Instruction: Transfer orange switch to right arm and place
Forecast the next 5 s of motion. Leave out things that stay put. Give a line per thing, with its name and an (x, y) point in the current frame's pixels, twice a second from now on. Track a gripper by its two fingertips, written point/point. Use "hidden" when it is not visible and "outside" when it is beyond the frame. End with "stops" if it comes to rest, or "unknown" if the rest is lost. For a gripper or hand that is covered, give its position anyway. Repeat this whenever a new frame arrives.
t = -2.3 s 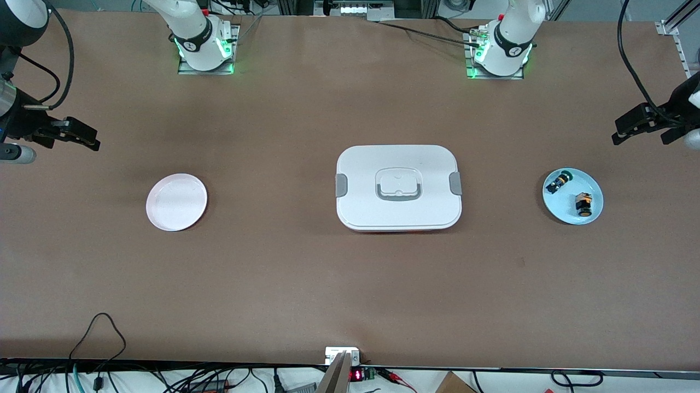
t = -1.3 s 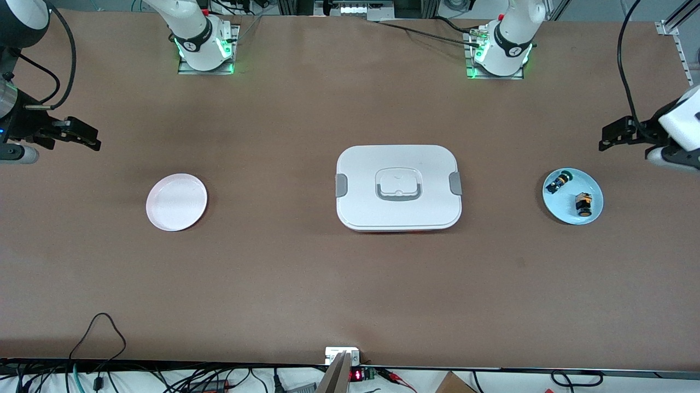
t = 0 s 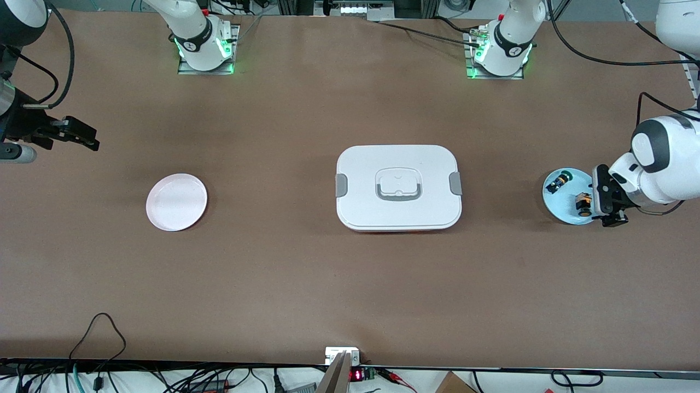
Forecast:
orange and black switch: (584, 204) (584, 204) (584, 204) (584, 204) (572, 203) (559, 201) (479, 180) (392, 157) (344, 149) (323, 146) (318, 147)
robot's left gripper: (592, 188)/(594, 218) (591, 187)/(589, 215) (591, 191)/(590, 218) (586, 193)/(586, 220) (584, 197)/(583, 218) (565, 194)/(567, 216) (497, 175)/(498, 201) (397, 140)/(395, 173) (341, 132)/(339, 167) (320, 128)/(321, 163) (316, 128)/(317, 162)
robot's right gripper: (53, 146)/(95, 147) (53, 146)/(95, 147) (86, 144)/(122, 141) (137, 151)/(166, 144) (175, 149)/(193, 140) (206, 155)/(216, 148) (259, 141)/(258, 129) (291, 147)/(285, 134) (311, 145)/(305, 131) (323, 148)/(320, 139) (328, 146)/(326, 138)

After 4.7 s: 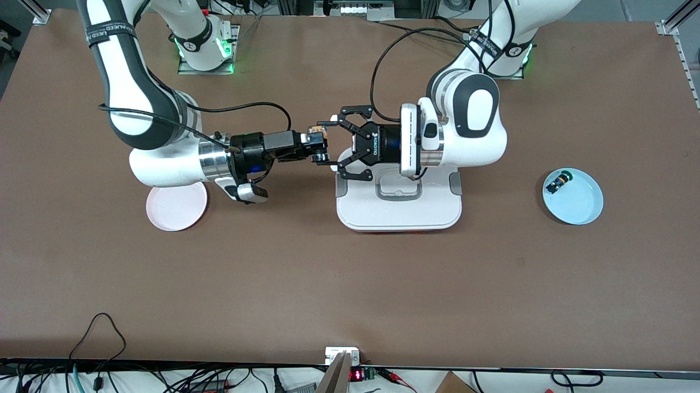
orange and black switch: (318, 145) (318, 147) (317, 147) (315, 148) (294, 157) (243, 163) (185, 172) (179, 187) (177, 196) stops
robot's left gripper: (316, 126)/(316, 161) (316, 128)/(317, 163) (316, 128)/(317, 163) (323, 127)/(324, 172) (420, 191)/(434, 238) (548, 215)/(570, 254) (645, 197)/(676, 230) (689, 162)/outside (629, 140)/(685, 151) (601, 157)/(648, 153) (603, 157)/(650, 153)
robot's right gripper: (327, 147)/(325, 138) (328, 146)/(325, 138) (333, 143)/(332, 140) (329, 146)/(328, 142) (303, 158)/(305, 153) (247, 164)/(251, 157) (184, 175)/(189, 165) (169, 199)/(172, 188) (174, 204)/(176, 194) (173, 207)/(176, 192) (161, 217)/(171, 189)

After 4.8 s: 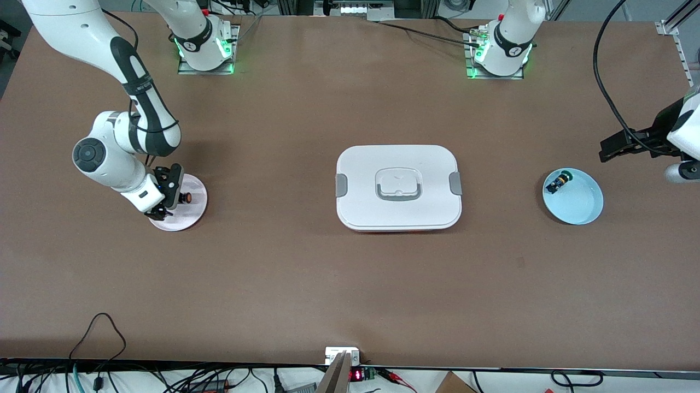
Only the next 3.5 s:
robot's right gripper: (168, 214)/(174, 189) (147, 212)/(165, 185) (130, 190)/(160, 172) (118, 152)/(152, 147) (39, 146)/(82, 148) (41, 161)/(83, 164) (44, 149)/(86, 151) (46, 149)/(88, 151)

